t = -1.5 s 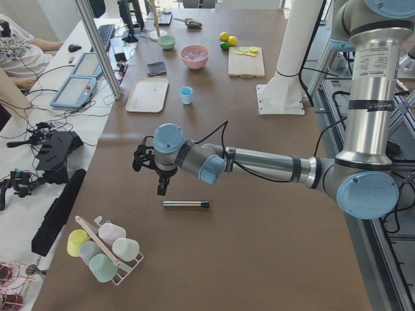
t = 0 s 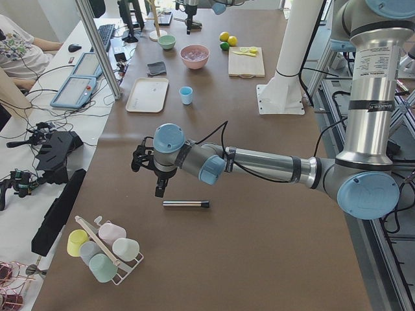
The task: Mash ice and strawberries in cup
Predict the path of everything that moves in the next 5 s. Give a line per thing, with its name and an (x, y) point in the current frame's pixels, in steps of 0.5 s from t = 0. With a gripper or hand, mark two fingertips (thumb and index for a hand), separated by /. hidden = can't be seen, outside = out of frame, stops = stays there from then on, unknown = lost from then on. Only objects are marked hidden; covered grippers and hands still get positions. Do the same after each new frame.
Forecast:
robot's right gripper: (188, 37)/(188, 30) (192, 49)/(192, 41) (193, 54)/(192, 47) (194, 59)/(193, 52) (194, 59)/(194, 54) (195, 60)/(195, 55) (195, 61)/(195, 55) (195, 61)/(195, 57) stops

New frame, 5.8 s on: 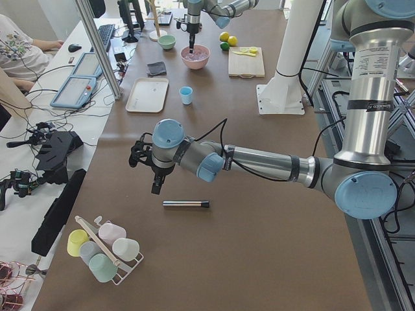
robot's right gripper: (190, 53)/(190, 51) (187, 54)/(187, 51) (184, 69)/(184, 65) (179, 82)/(180, 78) (183, 90)/(183, 86) (185, 91)/(185, 88) (184, 93)/(185, 85) (179, 76)/(180, 68) (189, 53)/(191, 46) (192, 47)/(194, 39) (196, 50)/(198, 42)

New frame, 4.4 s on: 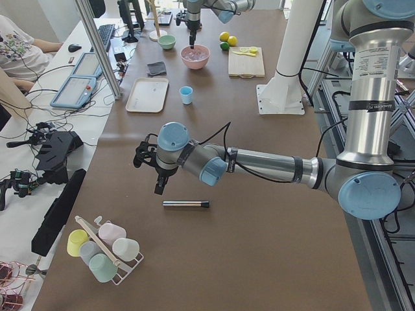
robot's right gripper: (192, 47)/(194, 39) (196, 49)/(197, 41) (197, 55)/(199, 47) (195, 60)/(197, 52) (196, 61)/(197, 53) stops

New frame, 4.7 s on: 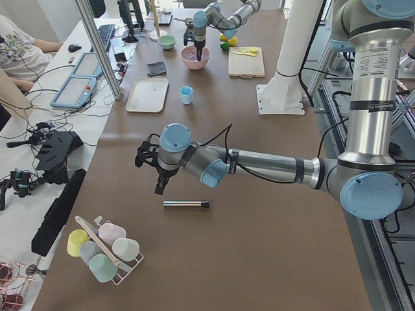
robot's right gripper: (198, 61)/(199, 56) (199, 60)/(200, 55) (201, 60)/(201, 54) (202, 61)/(202, 56) (202, 60)/(202, 56) (200, 55)/(200, 52) (191, 57)/(191, 54) (181, 75)/(182, 72) (181, 83)/(182, 80) (182, 87)/(183, 84) (184, 91)/(185, 87)

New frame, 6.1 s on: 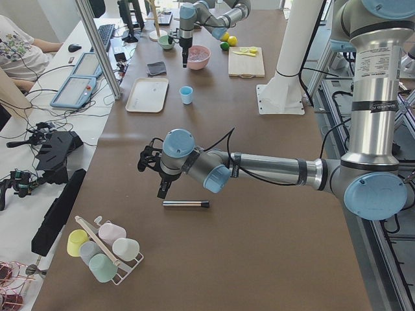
robot's right gripper: (183, 68)/(183, 60) (192, 56)/(191, 49) (193, 54)/(191, 47) (193, 57)/(189, 50) (193, 59)/(189, 53) (191, 58)/(187, 51) stops

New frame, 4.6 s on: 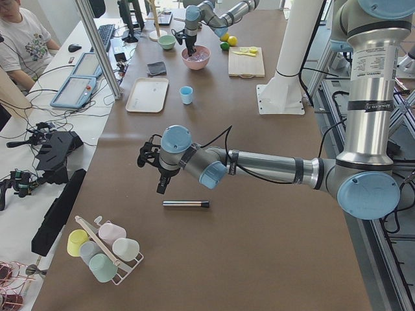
hand on the left: outside outside outside (31, 71)/(33, 75) (17, 54)/(21, 60) outside outside outside outside outside outside
hand on the right: outside outside outside (63, 30)/(67, 27) (52, 7)/(57, 6) (47, 36)/(51, 41) (50, 53)/(55, 53) (48, 59)/(52, 59) (46, 62)/(50, 64) stops
robot's right gripper: (189, 56)/(188, 54) (190, 57)/(187, 53) (190, 57)/(187, 52) (190, 57)/(188, 54) (190, 56)/(188, 54) (190, 57)/(188, 54) (192, 59)/(188, 53) (191, 59)/(188, 53) (190, 58)/(189, 55) (191, 51)/(190, 49) (189, 46)/(188, 43)

